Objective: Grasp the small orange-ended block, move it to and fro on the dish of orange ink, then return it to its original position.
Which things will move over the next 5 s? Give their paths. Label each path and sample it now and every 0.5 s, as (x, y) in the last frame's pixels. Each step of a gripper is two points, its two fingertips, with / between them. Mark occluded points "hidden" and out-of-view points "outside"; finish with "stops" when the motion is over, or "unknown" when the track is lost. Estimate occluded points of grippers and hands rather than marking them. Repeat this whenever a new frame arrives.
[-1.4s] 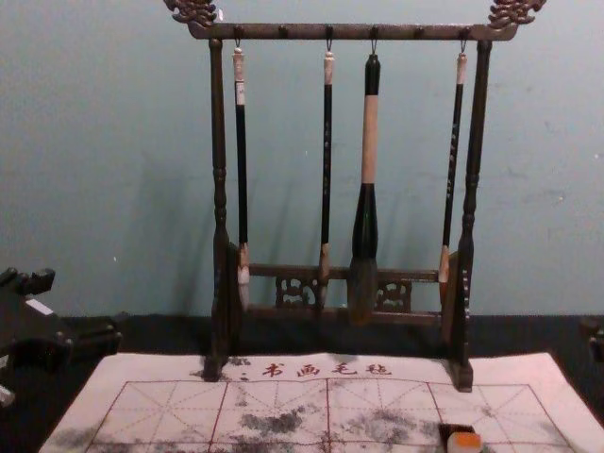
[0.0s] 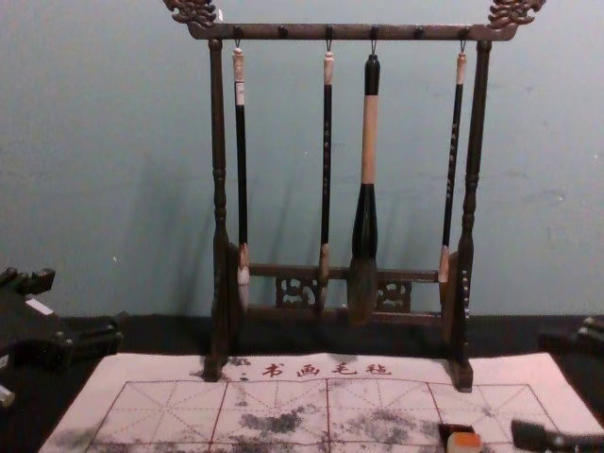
small orange-ended block: (463, 445) (463, 445) (463, 445) (463, 445) (463, 445) (464, 443) (466, 439) (466, 426) (467, 390) (449, 373) (399, 398)
robot's right gripper: (515, 425)/(540, 334) outside/(481, 376) outside/(455, 382) outside/(450, 378) outside/(449, 382) (444, 450)/(447, 401) (450, 432)/(450, 417) (449, 421)/(450, 406) (459, 366)/(462, 354) (452, 322)/(455, 312) (372, 343)/(374, 334)

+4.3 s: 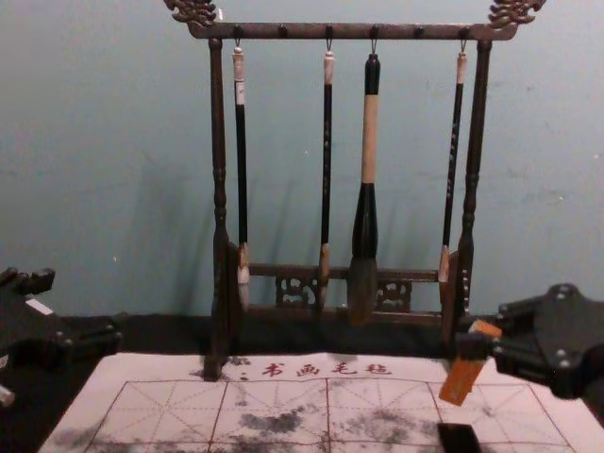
small orange-ended block: (469, 363) (419, 388) (368, 413) (345, 430) (343, 437) (351, 438) (366, 443) (364, 449) (339, 448) (328, 445) (323, 442)
robot's right gripper: (462, 338)/(464, 328) (411, 325)/(413, 317) (341, 383)/(341, 372) (326, 427)/(325, 415) (323, 438)/(322, 426) (332, 436)/(331, 423) (348, 449)/(346, 436) outside/(343, 451) outside/(315, 451) outside/(293, 446) outside/(291, 442)

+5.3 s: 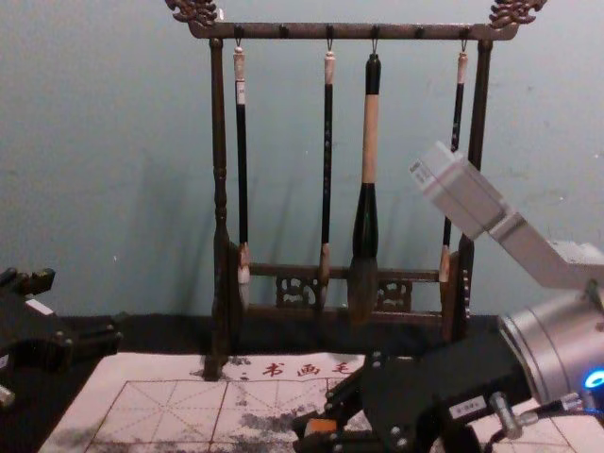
small orange-ended block: (319, 441) (338, 437) (359, 441) (364, 446) (348, 450) (325, 449) (312, 445) (317, 441) (336, 438) (354, 439) (362, 445)
robot's right gripper: (300, 445)/(299, 432) (321, 436)/(320, 423) (344, 445)/(342, 431) outside/(345, 445) outside outside outside/(288, 445) (297, 444)/(296, 430) (317, 436)/(316, 423) (338, 441)/(337, 427) outside/(342, 438)

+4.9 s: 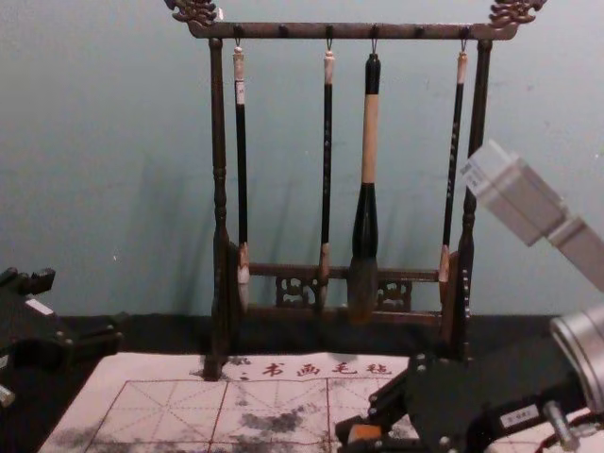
small orange-ended block: (362, 444) (355, 448) (335, 451) (315, 450) (310, 444) (319, 441) (329, 438) (339, 435) (356, 397) (412, 372) (447, 375)
robot's right gripper: (343, 451)/(342, 437) outside/(333, 451) outside outside outside/(289, 439) (306, 443)/(305, 429) (321, 442)/(320, 428) (321, 427)/(320, 413) (336, 376)/(335, 363) (399, 344)/(398, 331) (455, 357)/(454, 344)

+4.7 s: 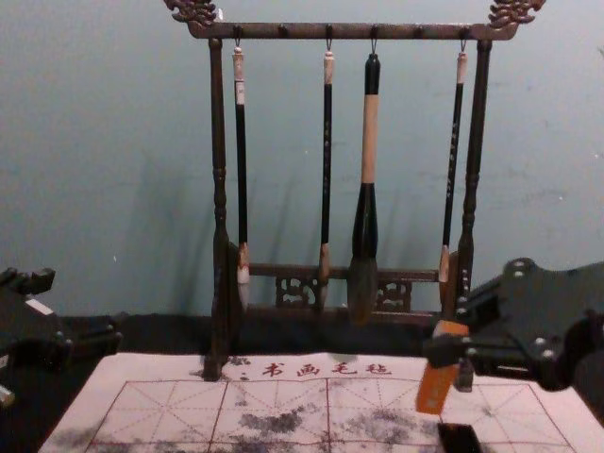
small orange-ended block: (441, 367) (450, 380) (460, 393) (470, 406) (467, 419) (466, 427) (465, 432) (469, 438) (477, 442) stops
robot's right gripper: (427, 345)/(426, 332) (466, 368)/(465, 355) (465, 379)/(465, 367) (456, 382)/(456, 371) (452, 399)/(452, 388) (451, 414)/(451, 402) (449, 418)/(449, 398) (445, 436)/(447, 381) (439, 419)/(445, 345) (471, 330)/(518, 282) (508, 379)/(572, 345)

